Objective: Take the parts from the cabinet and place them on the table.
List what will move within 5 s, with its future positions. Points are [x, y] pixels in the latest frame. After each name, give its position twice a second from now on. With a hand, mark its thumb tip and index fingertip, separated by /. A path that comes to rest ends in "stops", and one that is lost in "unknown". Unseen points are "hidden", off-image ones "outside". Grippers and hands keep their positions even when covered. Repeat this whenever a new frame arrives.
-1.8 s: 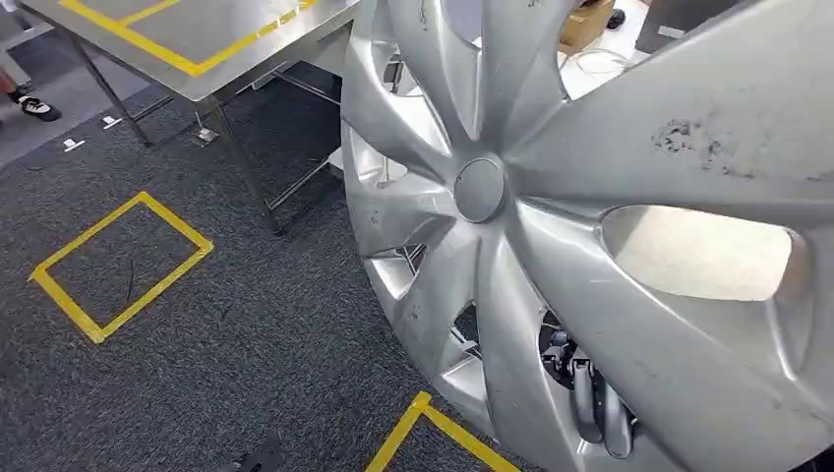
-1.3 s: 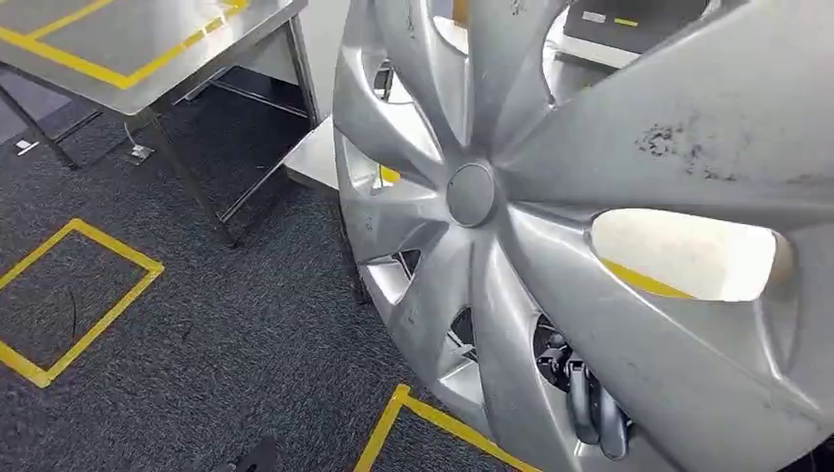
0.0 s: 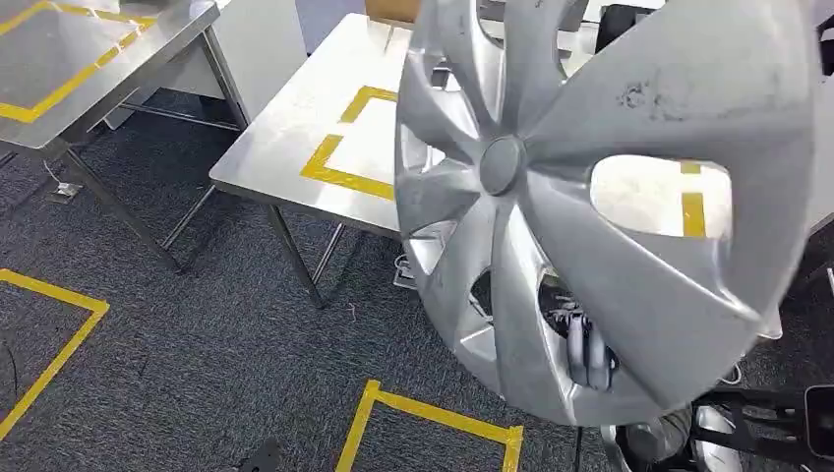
silver wheel hubcap: [597, 198] [659, 129] [695, 85] [726, 59] [728, 44] [634, 67] [574, 80] [567, 82] [548, 106] [530, 130] [529, 145]
right robot hand: [563, 334]/[580, 379] [616, 276]/[629, 248] [632, 216]/[670, 177] [642, 164]/[677, 130] [654, 127]/[668, 103] [593, 159]/[596, 132] [552, 177]/[549, 147] [545, 177]/[542, 147] [532, 189]/[528, 164] [519, 201]/[515, 181] [520, 211]/[516, 191]

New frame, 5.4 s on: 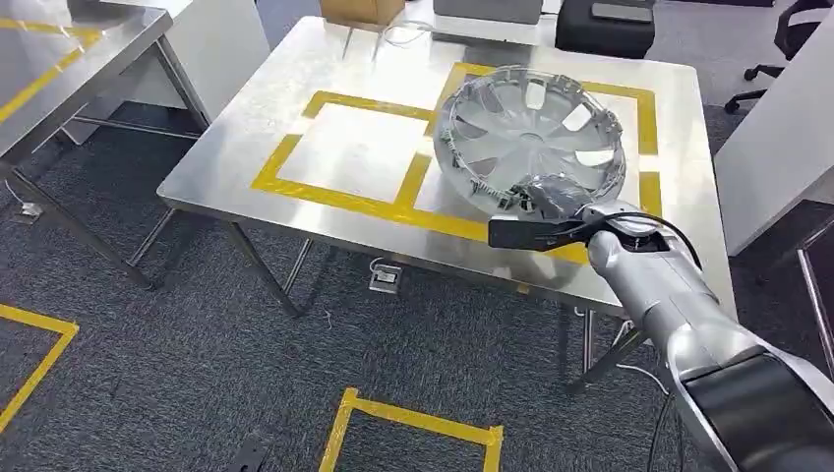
silver wheel hubcap: [530, 146] [532, 141] [540, 152] [533, 159] [506, 186] [520, 192] [508, 192] [519, 188] [517, 170] [522, 150] [521, 125]
right robot hand: [520, 210]/[516, 190] [515, 203]/[512, 184] [516, 208]/[520, 189] [516, 209]/[521, 185] [519, 213]/[519, 176] [500, 173]/[524, 102] [460, 147]/[509, 64] [466, 191]/[521, 93] [511, 230]/[576, 127] [550, 253]/[613, 159] [609, 311]/[644, 234]

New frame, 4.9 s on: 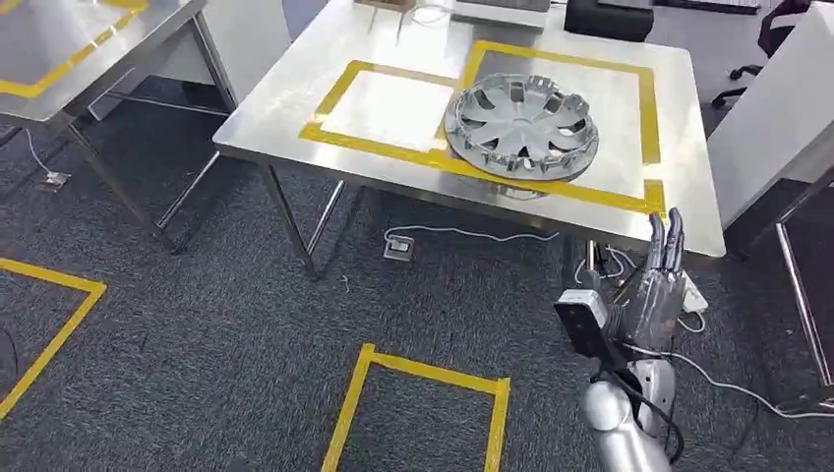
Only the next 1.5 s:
silver wheel hubcap: [521, 129] [519, 110] [522, 94] [525, 78]
right robot hand: [615, 297]/[654, 215] [585, 365]/[602, 309] outside outside

